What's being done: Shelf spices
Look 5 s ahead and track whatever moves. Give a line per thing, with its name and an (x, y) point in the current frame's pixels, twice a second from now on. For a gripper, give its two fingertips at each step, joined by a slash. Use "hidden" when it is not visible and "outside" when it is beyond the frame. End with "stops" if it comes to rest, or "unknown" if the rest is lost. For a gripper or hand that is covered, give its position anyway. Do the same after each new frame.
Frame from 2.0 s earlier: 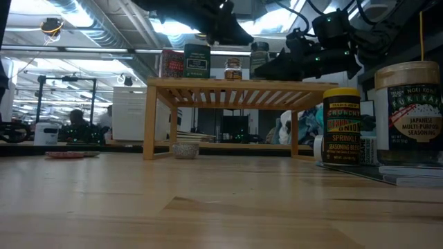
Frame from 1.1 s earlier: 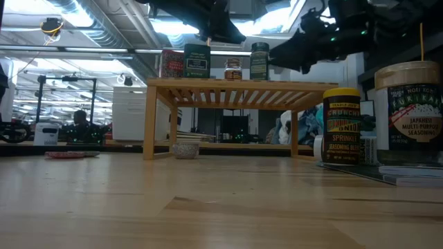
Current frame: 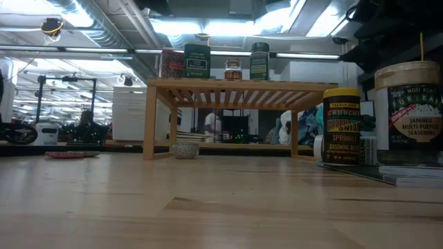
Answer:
yellow-lidded onion seasoning jar: (341, 127) (341, 127) (341, 127) (341, 127) (341, 127) (341, 127) (340, 127) (339, 127) (339, 127) (338, 124) (332, 108)
robot's left gripper: (170, 16)/(167, 7) (170, 40)/(166, 26) (224, 106)/(229, 105) (255, 111)/(263, 111) (265, 109)/(275, 108) (289, 124)/(301, 123) (301, 110)/(314, 107) (303, 105)/(317, 101) (303, 105)/(317, 101) (303, 105)/(317, 101) (296, 119)/(309, 118)
robot's right gripper: (353, 37)/(341, 60) (369, 59)/(354, 76) (376, 88)/(360, 99) (372, 102)/(355, 111) (369, 105)/(352, 115) (364, 101)/(347, 111) (357, 108)/(341, 117) (348, 113)/(333, 121) (343, 114)/(328, 121) (339, 116)/(327, 122) (332, 98)/(321, 106)

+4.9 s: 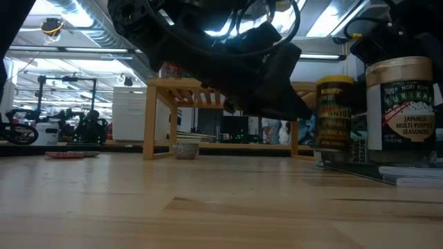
yellow-lidded onion seasoning jar: (334, 116) (326, 77) (319, 38) (313, 19) (304, 33) (293, 52) (290, 59) stops
robot's left gripper: (297, 117)/(310, 115) (287, 135)/(299, 135) (277, 149)/(289, 151) (279, 149)/(291, 151) stops
robot's right gripper: (333, 103)/(322, 111) (328, 68)/(318, 78) (321, 28)/(316, 36) (314, 4)/(311, 9) (304, 24)/(301, 30) (291, 44)/(288, 50) (290, 51)/(286, 58) (289, 56)/(286, 62) (290, 50)/(287, 58) (301, 27)/(299, 35) (355, 34)/(347, 49)

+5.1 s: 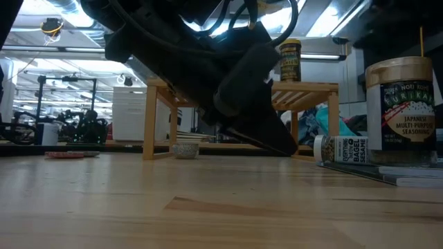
tan-lidded furikake jar: (401, 111) (401, 111) (401, 111) (401, 111) (401, 111) (401, 111) (401, 111) (400, 111) (395, 111) (384, 113) (372, 115)
robot's left gripper: (282, 148)/(295, 149) (286, 145)/(299, 145) (286, 145)/(298, 145) (286, 145)/(298, 145) (285, 146)/(297, 146) (286, 145)/(298, 146) (297, 131)/(310, 130) (307, 123)/(319, 120) (318, 112)/(329, 107) stops
robot's right gripper: (363, 29)/(353, 48) (362, 16)/(350, 37) outside outside outside/(352, 24) (425, 1)/(394, 32) (442, 65)/(417, 82) (436, 97)/(413, 109) (428, 111)/(407, 120) (423, 109)/(403, 118) (403, 97)/(389, 107)

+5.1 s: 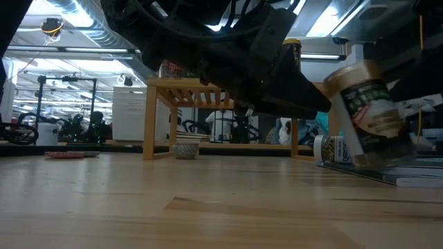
tan-lidded furikake jar: (370, 116) (363, 117) (358, 119) (355, 120) (351, 122) (349, 122) (350, 122) (350, 122) (352, 120) (356, 117) (352, 72)
robot's left gripper: (317, 114)/(329, 108) (317, 114)/(329, 108) (317, 114)/(329, 108) (317, 114)/(329, 108) (316, 114)/(329, 107) (317, 114)/(329, 107) (317, 114)/(329, 107) (316, 114)/(330, 106) (317, 114)/(330, 106) (306, 127)/(318, 123) (261, 102)/(267, 103)
robot's right gripper: (395, 89)/(384, 101) (409, 95)/(394, 108) (403, 88)/(388, 104) (372, 103)/(364, 117) (350, 126)/(346, 131) (339, 121)/(332, 130) (343, 120)/(334, 132) (343, 118)/(334, 132) (338, 112)/(330, 127) (337, 110)/(330, 125) (326, 68)/(318, 85)

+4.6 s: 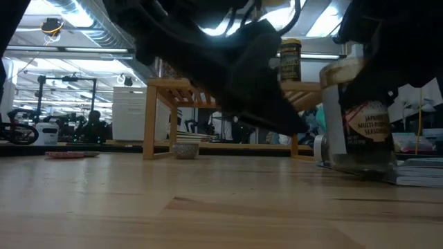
tan-lidded furikake jar: (358, 116) (350, 61) (344, 17) (342, 18) (340, 19) (324, 32) (309, 54) (301, 63) (298, 65) (296, 66) (290, 66)
robot's left gripper: (297, 132)/(307, 129) (250, 90)/(256, 91) (190, 63)/(192, 65) (125, 36)/(126, 34) (104, 63)/(105, 58) (112, 61)/(112, 52) (113, 58)/(114, 48) stops
robot's right gripper: (337, 108)/(329, 123) (326, 53)/(318, 70) outside/(332, 12) outside (332, 12)/(334, 19) (316, 25)/(319, 32) (298, 46)/(301, 53) (289, 61)/(290, 70) (290, 63)/(291, 72) (286, 71)/(288, 79) (283, 65)/(285, 73)

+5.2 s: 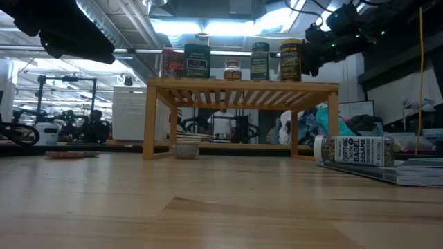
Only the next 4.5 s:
tan-lidded furikake jar: (287, 66) (273, 66) stops
robot's right gripper: (280, 61)/(283, 69) (257, 61)/(259, 70) (256, 68)/(259, 77) (259, 70)/(262, 79) (260, 69)/(263, 81) (264, 55)/(266, 66) (288, 31)/(291, 44) (338, 16)/(339, 35) outside/(378, 16) outside/(386, 2)

